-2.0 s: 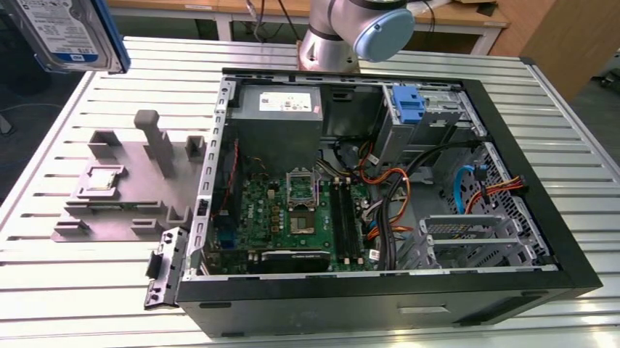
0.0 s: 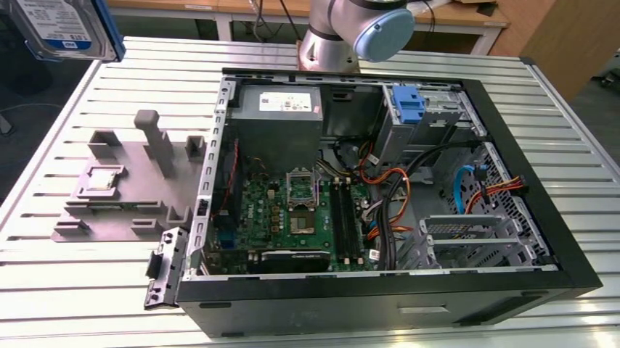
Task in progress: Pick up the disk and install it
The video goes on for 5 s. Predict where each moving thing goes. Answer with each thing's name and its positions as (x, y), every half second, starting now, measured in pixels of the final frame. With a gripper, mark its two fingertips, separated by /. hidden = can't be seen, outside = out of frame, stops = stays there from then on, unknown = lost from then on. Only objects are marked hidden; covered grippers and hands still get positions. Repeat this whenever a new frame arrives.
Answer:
hard disk in blue caddy: (52, 6) (52, 6) (51, 6) (51, 7) (50, 9) (49, 10) (50, 11) (55, 11) (60, 11) (66, 12) (69, 12)

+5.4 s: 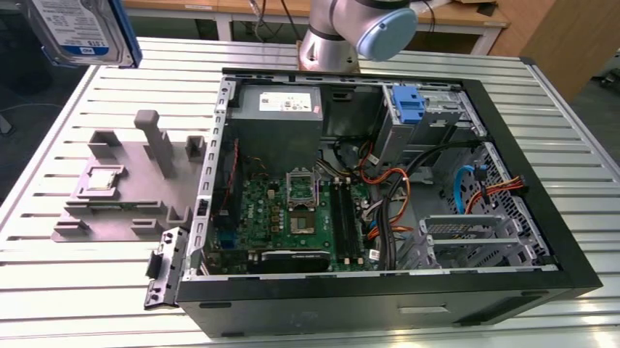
hard disk in blue caddy: (71, 13) (69, 15) (70, 18) (74, 21) (76, 24) (78, 26) (79, 29) (80, 30) (84, 31) (87, 32) (89, 32)

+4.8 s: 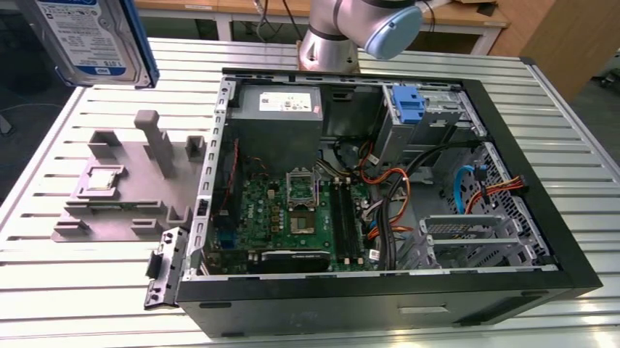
hard disk in blue caddy: (89, 32) (90, 32) (91, 33) (90, 34) (89, 38) (88, 41) (90, 44) (95, 45) (101, 45) (107, 45) (114, 45)
gripper: outside outside outside outside outside/(25, 2) outside/(21, 6) outside/(24, 8) outside/(30, 8) outside/(41, 9) outside/(51, 10) outside/(56, 10)

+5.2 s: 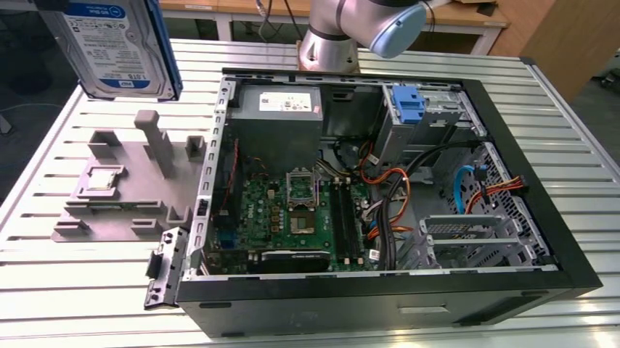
hard disk in blue caddy: (116, 45) (117, 45) (118, 45) (119, 45) (121, 45) (124, 45) (126, 45) (127, 46) stops
gripper: outside/(56, 10) outside/(57, 10) outside/(58, 10) outside/(60, 10) outside/(63, 10) outside/(65, 10) outside/(67, 10) outside/(69, 11) outside/(71, 11) stops

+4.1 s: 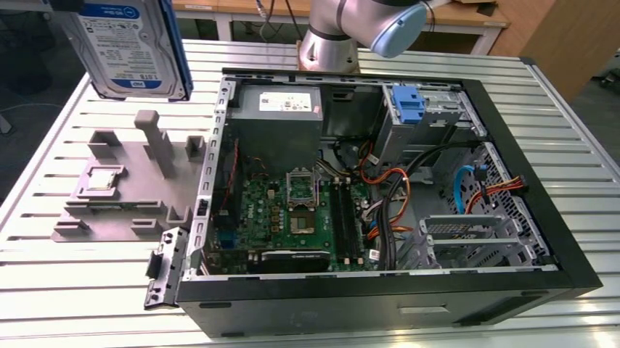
gripper: outside/(71, 11) outside/(73, 11) outside/(75, 11) outside/(76, 11) outside/(77, 11) outside/(78, 11) outside/(80, 11) stops

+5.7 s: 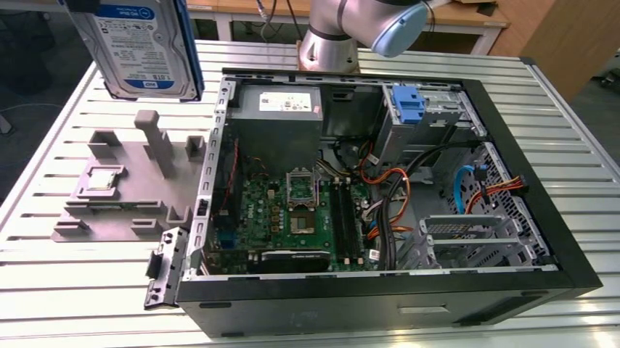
hard disk in blue caddy: (142, 46) (144, 46) (145, 46) (146, 46) (148, 46) (149, 46) (150, 46) (152, 46) stops
gripper: outside/(86, 11) outside/(88, 11) outside/(89, 12) outside/(91, 12) outside/(92, 12) outside/(94, 12) outside/(96, 12) outside/(97, 12) outside/(99, 12) stops

